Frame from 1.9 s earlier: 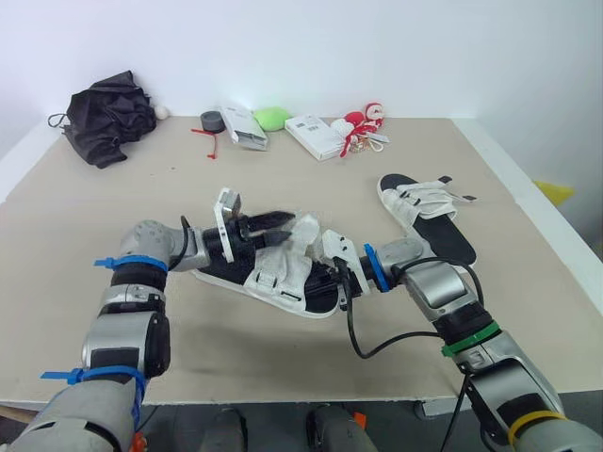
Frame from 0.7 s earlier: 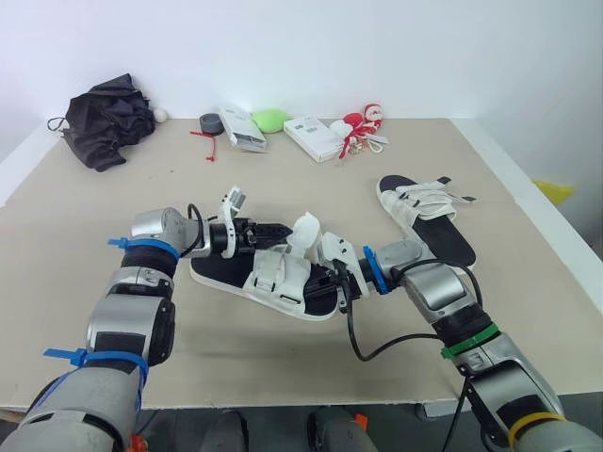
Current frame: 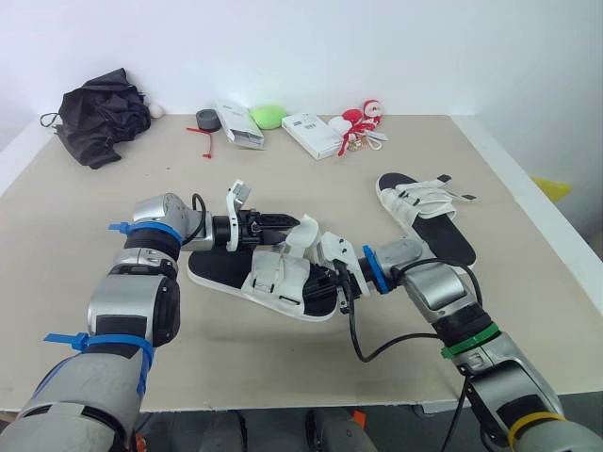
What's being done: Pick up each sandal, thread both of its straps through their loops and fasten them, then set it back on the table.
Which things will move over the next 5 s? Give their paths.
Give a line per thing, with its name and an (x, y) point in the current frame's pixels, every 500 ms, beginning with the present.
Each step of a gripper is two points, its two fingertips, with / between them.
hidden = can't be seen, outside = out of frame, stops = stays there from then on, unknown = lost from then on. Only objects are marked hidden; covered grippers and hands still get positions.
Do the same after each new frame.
left gripper: (301, 222)/(287, 236) (307, 226)/(291, 243) (322, 218)/(303, 236) (325, 225)/(310, 237) (326, 232)/(316, 242) (325, 242)/(317, 250) (316, 260)/(311, 264) (313, 265)/(309, 267) (312, 289)/(308, 289) (316, 295)/(312, 295) (313, 297)/(309, 297)

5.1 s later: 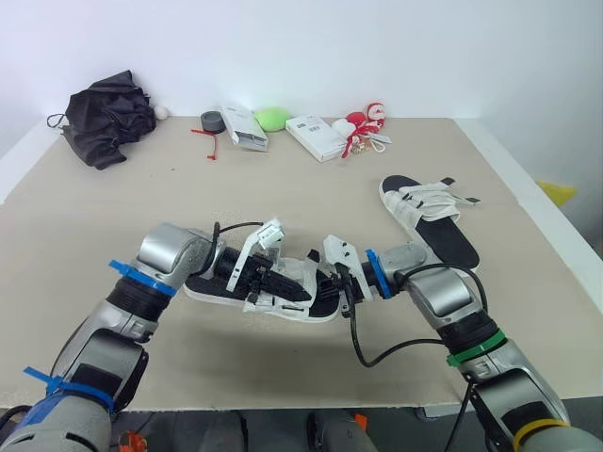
left gripper: (312, 298)/(308, 298) (300, 315)/(301, 298) (289, 333)/(294, 299) (286, 350)/(291, 309) (297, 366)/(295, 334) (307, 382)/(298, 358) (299, 380)/(296, 376) (276, 327)/(271, 326) (278, 289)/(274, 289) (287, 288)/(283, 288) (288, 299)/(286, 297)

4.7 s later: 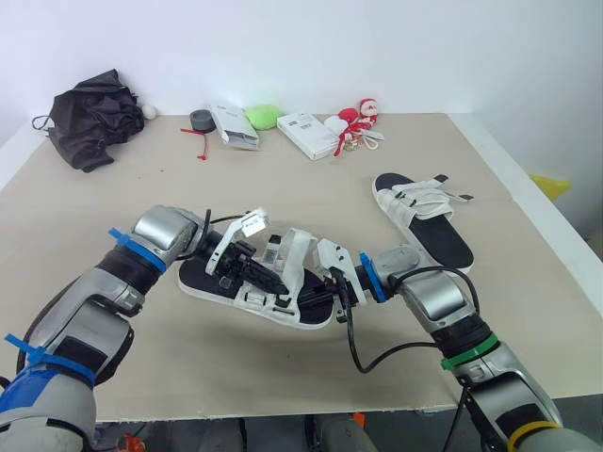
left gripper: (289, 293)/(285, 292) (287, 302)/(286, 300) (285, 312)/(286, 307) (279, 339)/(287, 301) (298, 286)/(293, 270) (301, 293)/(299, 287) (294, 309)/(294, 305) (289, 333)/(287, 311) (277, 342)/(275, 301) (256, 345)/(258, 300) (272, 344)/(265, 302)

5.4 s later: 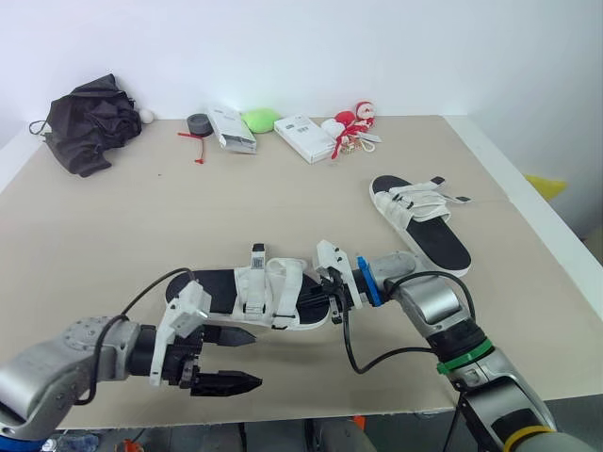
left gripper: (263, 381)/(256, 339) (286, 363)/(273, 324) (293, 355)/(280, 321) (288, 345)/(286, 340) (285, 376)/(284, 369) (298, 269)/(294, 271) (302, 260)/(298, 262) (306, 250)/(302, 253) (285, 255)/(278, 249) (256, 264)/(247, 246) (254, 284)/(244, 259)
right gripper: (296, 303)/(296, 299) (297, 304)/(297, 299) (296, 303)/(296, 299) (295, 303)/(295, 299) (295, 303)/(295, 299) (295, 301)/(295, 297) (297, 300)/(297, 295) (298, 299)/(298, 294) (300, 298)/(300, 293) (301, 297)/(301, 292) (315, 295)/(315, 290)

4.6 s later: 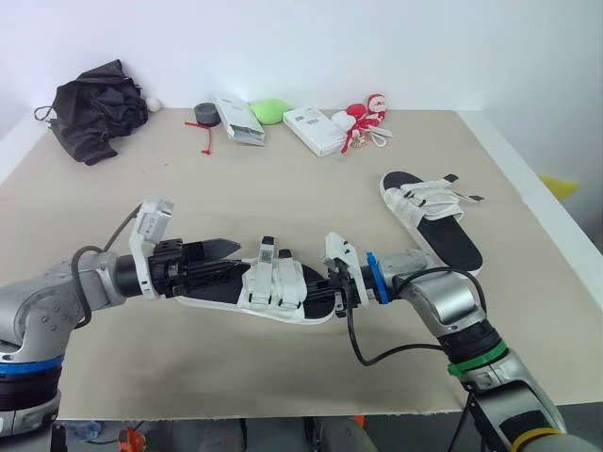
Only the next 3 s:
white sandal with black insole: (255, 287) (258, 286) (261, 286) (264, 280) (231, 249) (162, 213) (142, 213)
left gripper: (251, 266)/(241, 246) (255, 289)/(244, 263) (260, 312)/(247, 280) (270, 310)/(257, 286) (245, 256)/(234, 250) (175, 206)/(166, 203) (168, 209)/(137, 199)
right gripper: (301, 297)/(301, 292) (318, 294)/(318, 290) (335, 292)/(335, 288) (343, 291)/(343, 287) (337, 287)/(337, 283) (326, 272)/(327, 268) (322, 252)/(323, 248)

